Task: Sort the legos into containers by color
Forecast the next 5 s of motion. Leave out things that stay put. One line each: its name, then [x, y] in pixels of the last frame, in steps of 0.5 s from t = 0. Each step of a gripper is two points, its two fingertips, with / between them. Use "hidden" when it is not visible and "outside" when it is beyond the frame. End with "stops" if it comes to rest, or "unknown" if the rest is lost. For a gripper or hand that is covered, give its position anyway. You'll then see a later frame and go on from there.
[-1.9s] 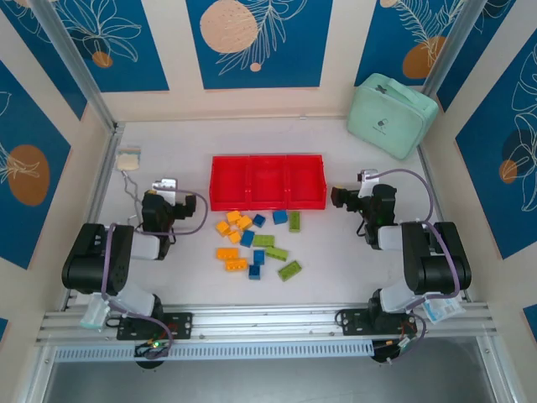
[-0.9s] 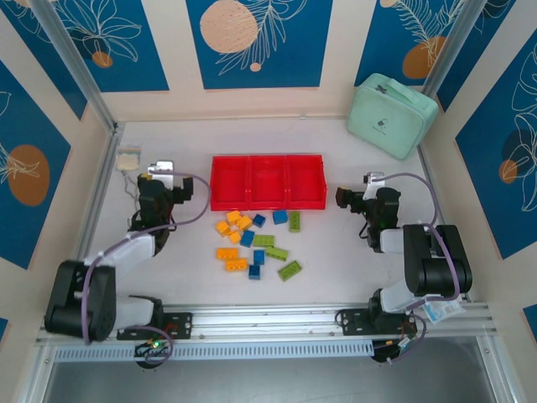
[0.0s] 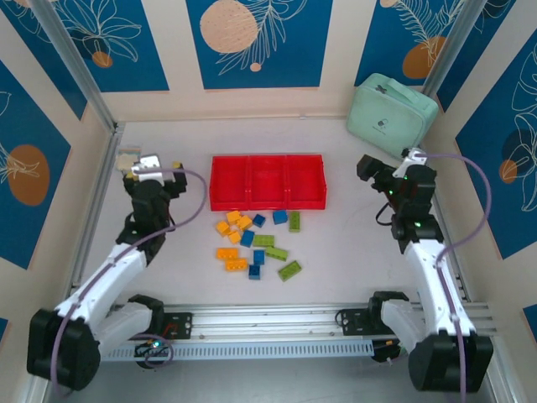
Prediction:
green lego brick: [289, 270] [289, 270] [289, 270] [289, 270] [289, 270] hidden hidden hidden [301, 187] hidden hidden
robot's left gripper: [138, 172]/[172, 166] [150, 218]/[181, 211] [176, 232]/[202, 234] [184, 233]/[207, 238] [183, 232]/[206, 238] [184, 231]/[207, 236] [188, 231]/[210, 237] [188, 230]/[210, 236] [184, 229]/[207, 235] [170, 229]/[196, 234] [171, 229]/[197, 234]
robot's right gripper: [366, 159]/[394, 170] [320, 233]/[342, 254] [297, 262]/[324, 278] [279, 261]/[302, 276] [279, 268]/[299, 279] [289, 275]/[302, 279] [287, 258]/[294, 257] [297, 194]/[304, 193] [299, 184]/[310, 181] [290, 184]/[317, 180] [290, 216]/[315, 216]

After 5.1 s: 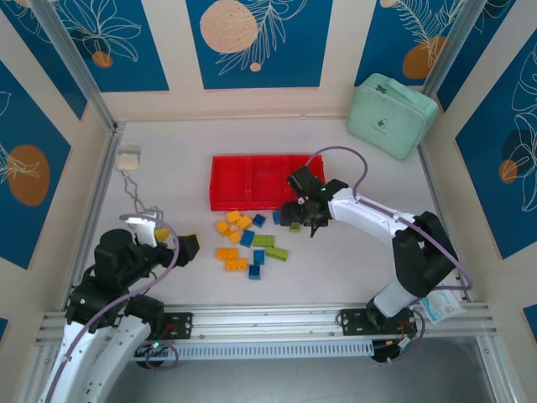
green lego brick: [294, 221] [294, 221] [294, 221] hidden hidden [300, 190] hidden [300, 190] stops
green lego brick: [276, 254] [276, 254] [276, 254] [276, 254] [276, 254] [276, 254] [276, 253] [275, 253] [272, 253] [271, 253] [275, 242]
robot's left gripper: [171, 229]/[197, 233] [173, 229]/[199, 234] [189, 235]/[213, 240] stops
robot's right gripper: [289, 220]/[313, 219] [289, 228]/[307, 226] [295, 228]/[305, 227] [297, 208]/[305, 207] [299, 184]/[307, 184] [291, 185]/[310, 184] [272, 239]/[285, 224] [280, 267]/[287, 249] [278, 267]/[284, 254] [279, 263]/[283, 254] [279, 257]/[283, 249]

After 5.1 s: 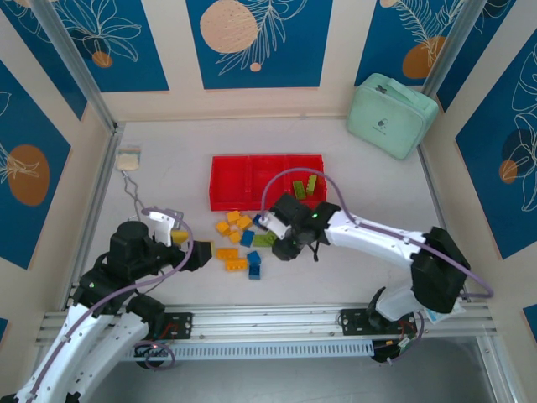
green lego brick: [276, 239] [299, 189] [304, 169] hidden [302, 178] [302, 178] [302, 178] [303, 179] [302, 177] stops
robot's right gripper: [281, 250]/[286, 243] [302, 185]/[310, 183] [295, 177]/[311, 175] [288, 203]/[308, 193] [283, 241]/[290, 216] [280, 231]/[282, 208] [276, 224]/[276, 204] [277, 224]/[278, 204] [280, 232]/[281, 213] [277, 224]/[280, 205] [279, 235]/[281, 217]

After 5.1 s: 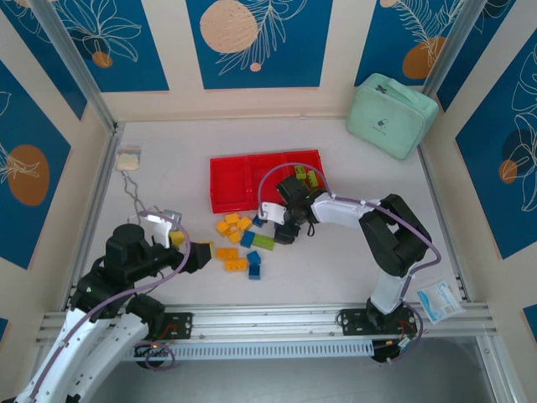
robot's right gripper: [279, 237]/[282, 219] [279, 233]/[281, 224] [273, 219]/[276, 212] [255, 180]/[262, 176] [255, 186]/[269, 179] [261, 181]/[287, 173] [252, 237]/[282, 237] [246, 270]/[273, 271] [248, 273]/[272, 273] [256, 272]/[269, 271] [251, 224]/[263, 221]

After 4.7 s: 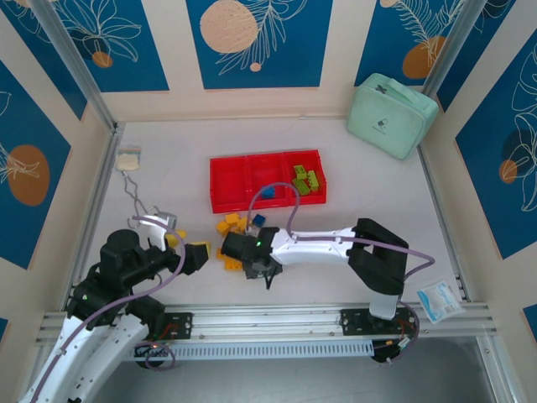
robot's right gripper: [256, 268]/[268, 266] [259, 187]/[271, 185] [258, 172]/[268, 172] [257, 175]/[272, 174] [258, 186]/[277, 184] [259, 212]/[279, 212] [256, 213]/[278, 219] [256, 211]/[275, 219] [257, 213]/[274, 219] [268, 221]/[280, 224] [269, 216]/[278, 217]

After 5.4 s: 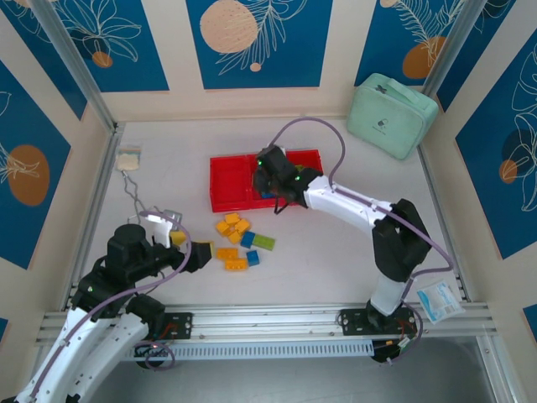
blue lego brick: [253, 258] [253, 258] [253, 258] [253, 258] hidden hidden hidden hidden hidden hidden [269, 180]
robot's right gripper: [261, 180]/[269, 180] [257, 175]/[268, 176] [250, 185]/[269, 185] [252, 239]/[275, 237] [245, 265]/[267, 261] [252, 264]/[266, 262] [252, 257]/[259, 255] [251, 224]/[258, 222] [258, 165]/[264, 164] [267, 176]/[274, 174] [262, 180]/[282, 175]

